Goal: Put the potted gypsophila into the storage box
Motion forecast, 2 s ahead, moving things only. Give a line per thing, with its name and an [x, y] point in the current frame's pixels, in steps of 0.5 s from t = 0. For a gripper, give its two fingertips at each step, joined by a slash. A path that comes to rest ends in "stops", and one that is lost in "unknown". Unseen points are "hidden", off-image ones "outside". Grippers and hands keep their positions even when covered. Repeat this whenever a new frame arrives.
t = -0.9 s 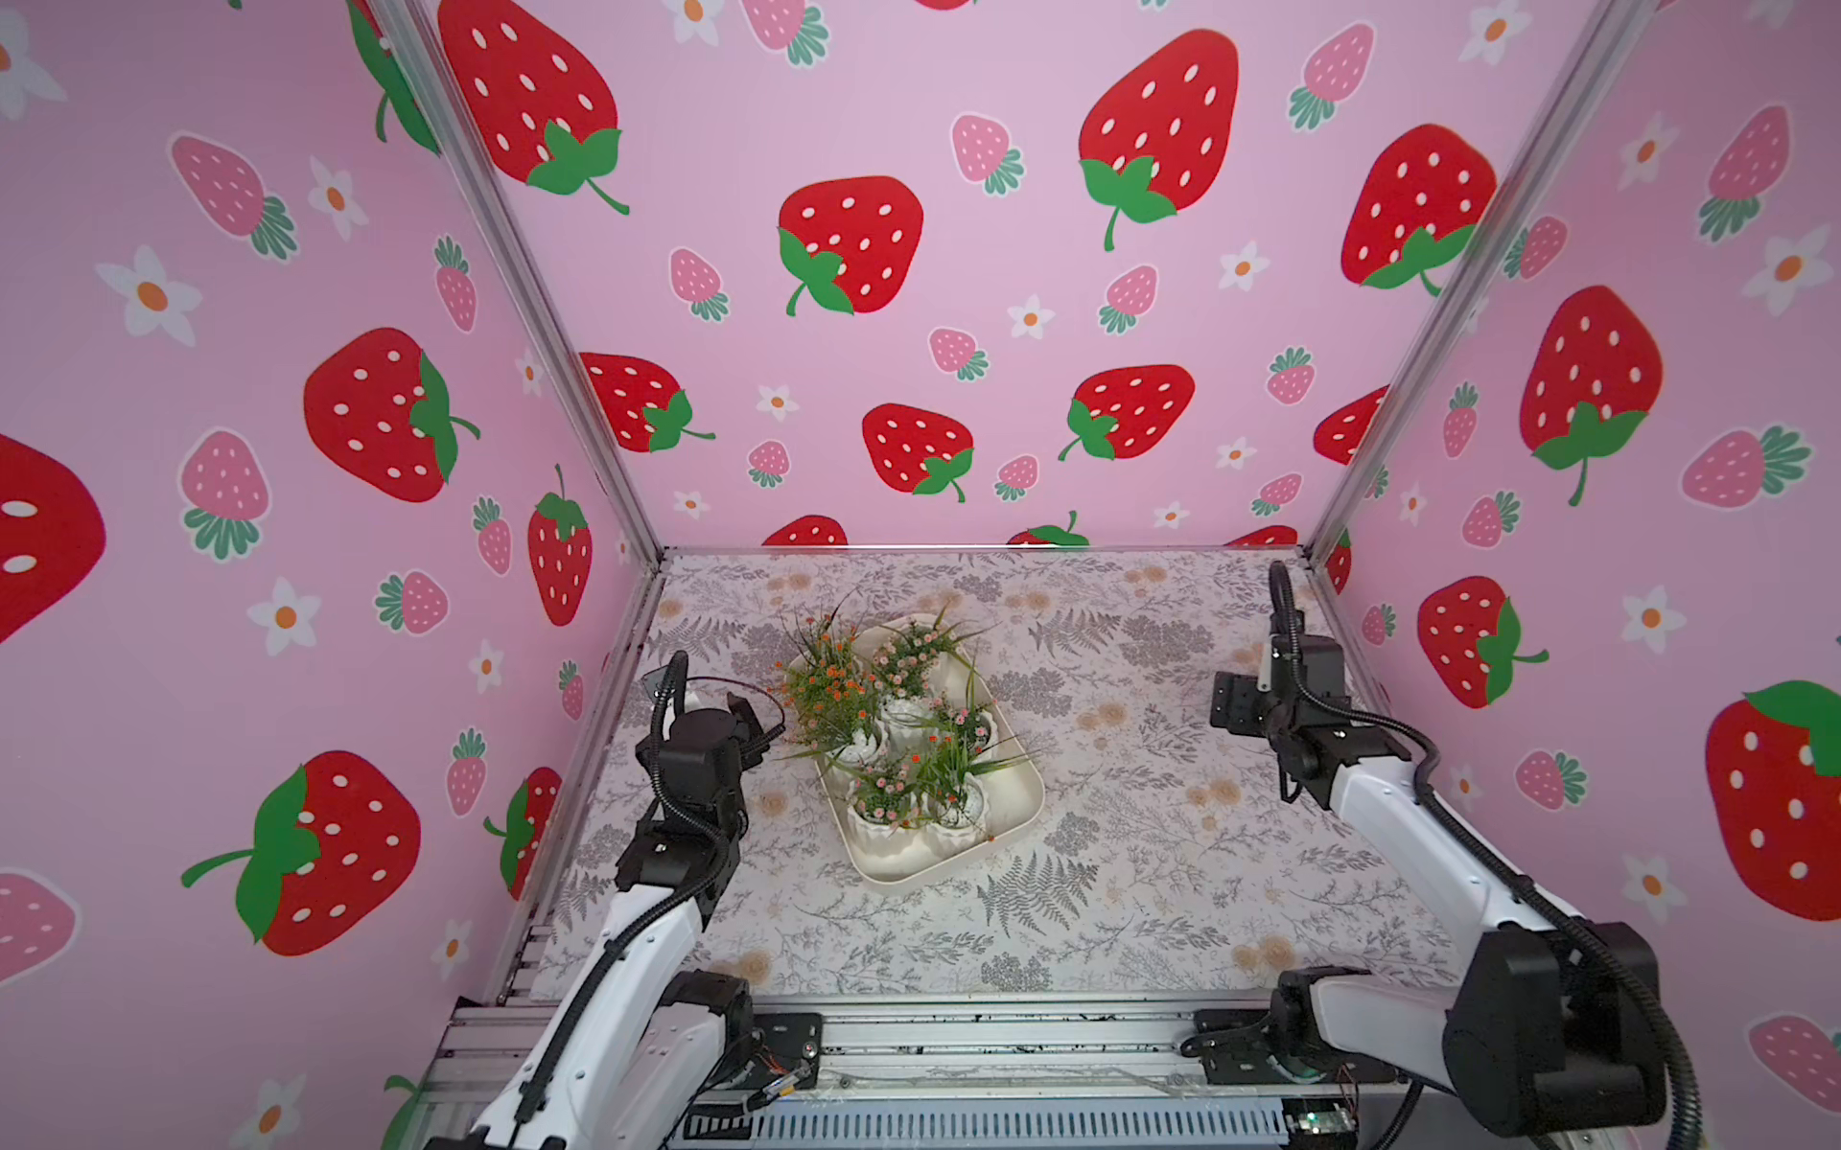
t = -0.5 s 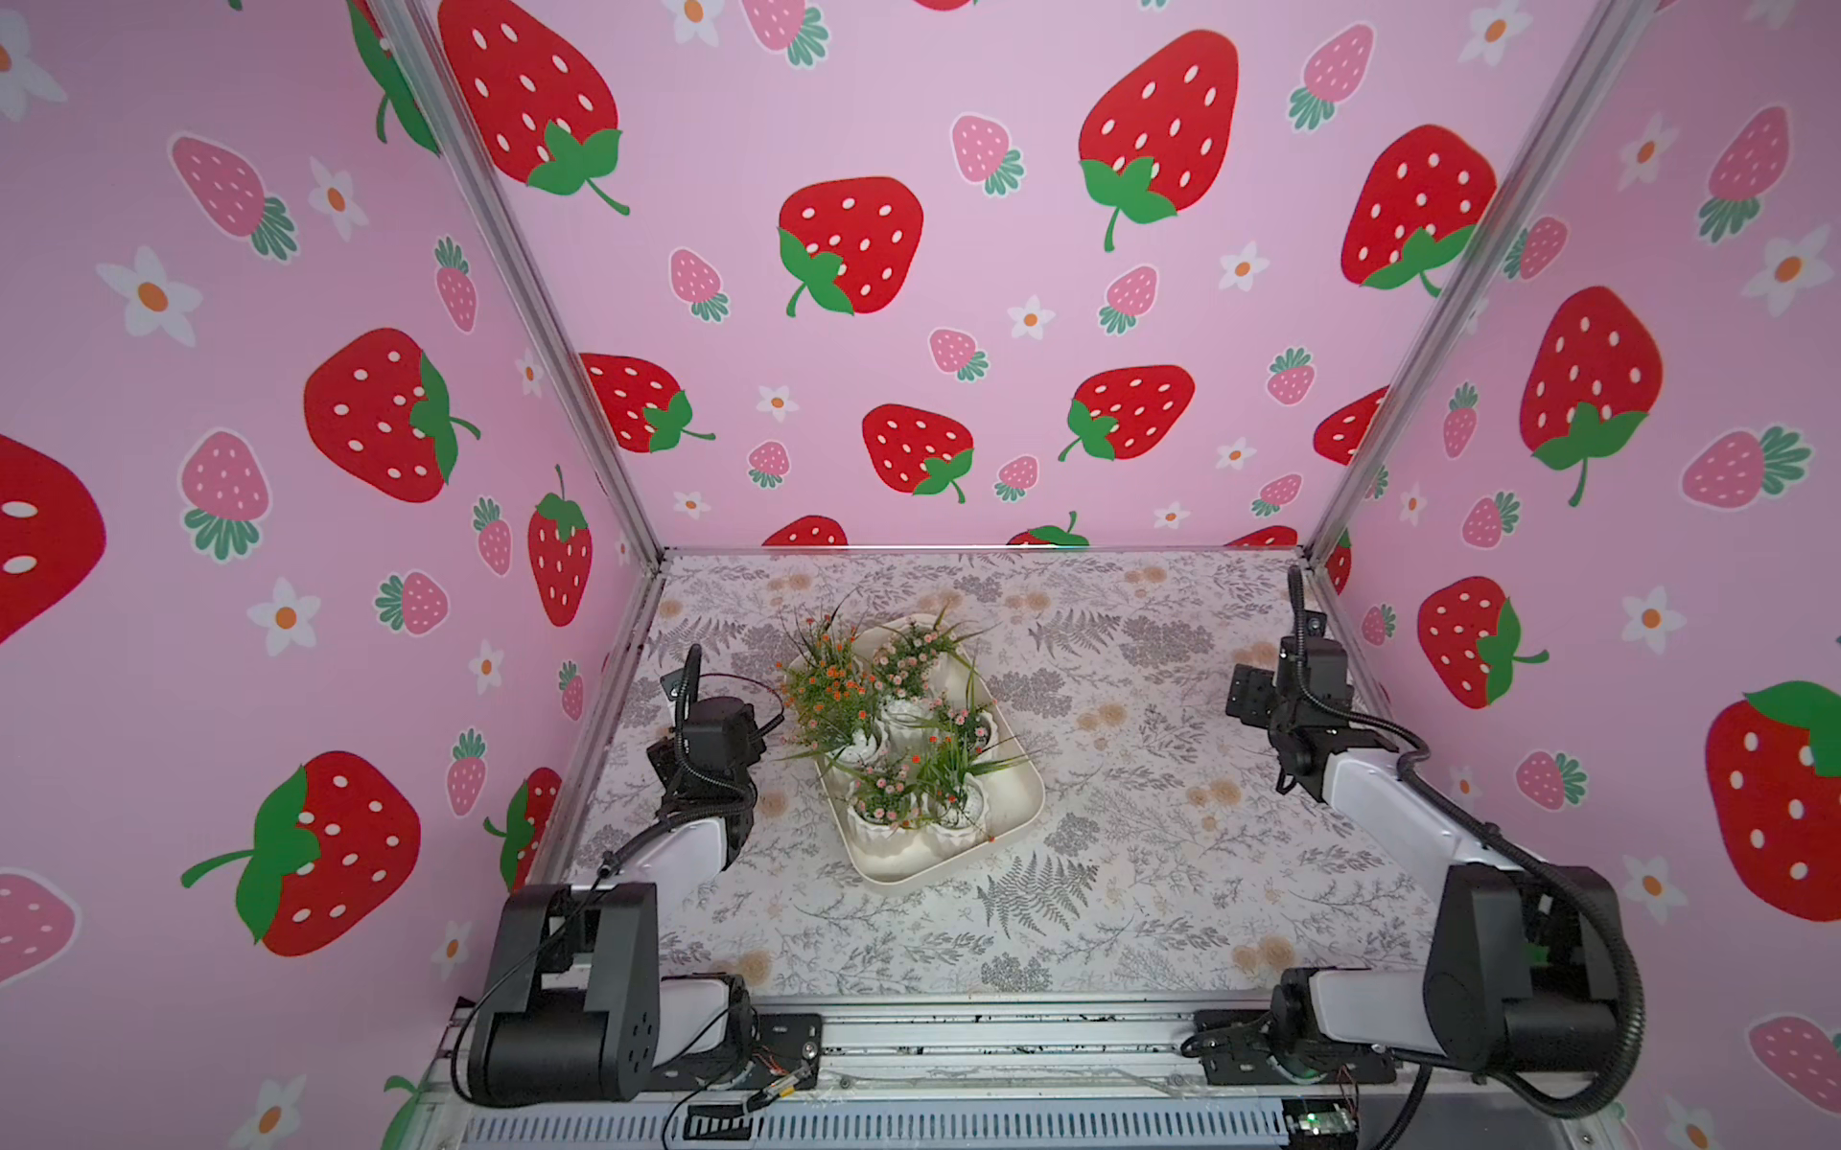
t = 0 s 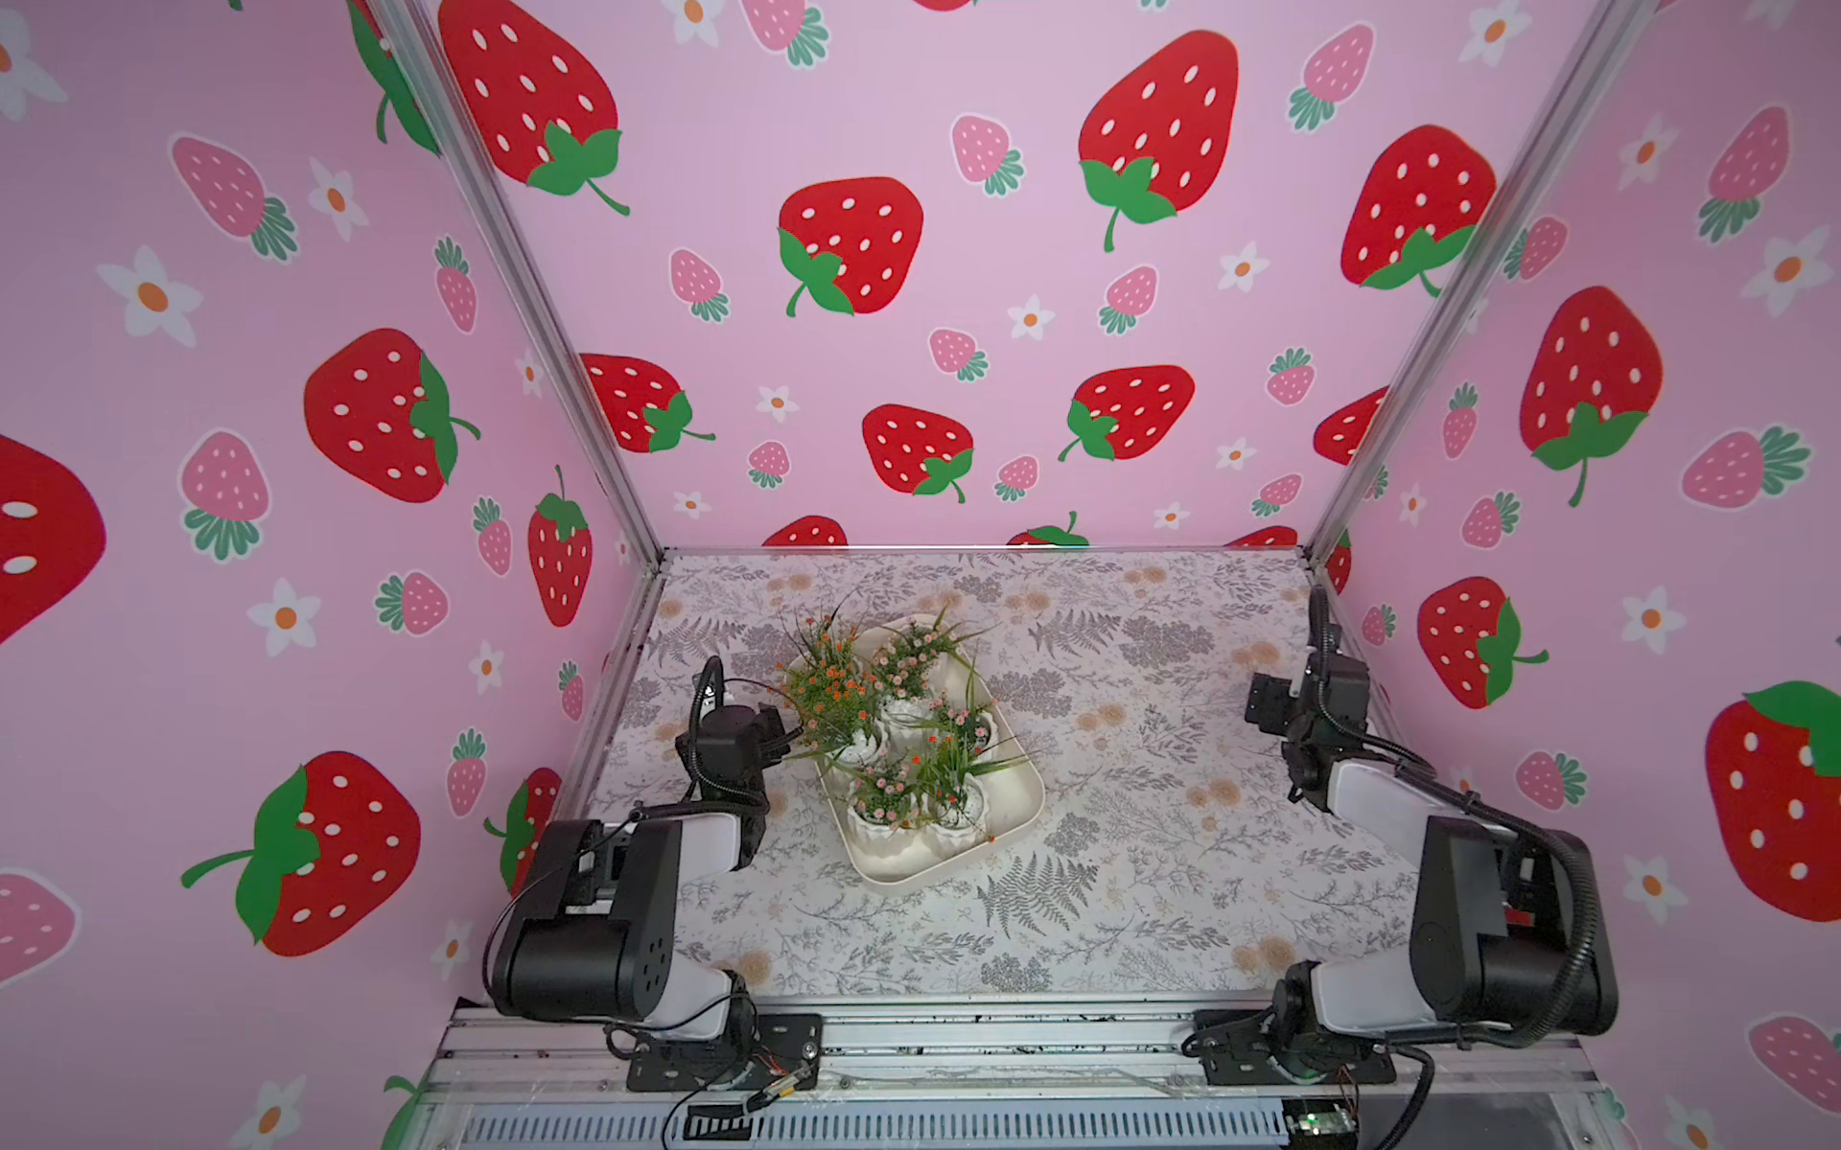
robot's right gripper: [1266, 683]/[1334, 695] [1231, 709]/[1294, 713] stops

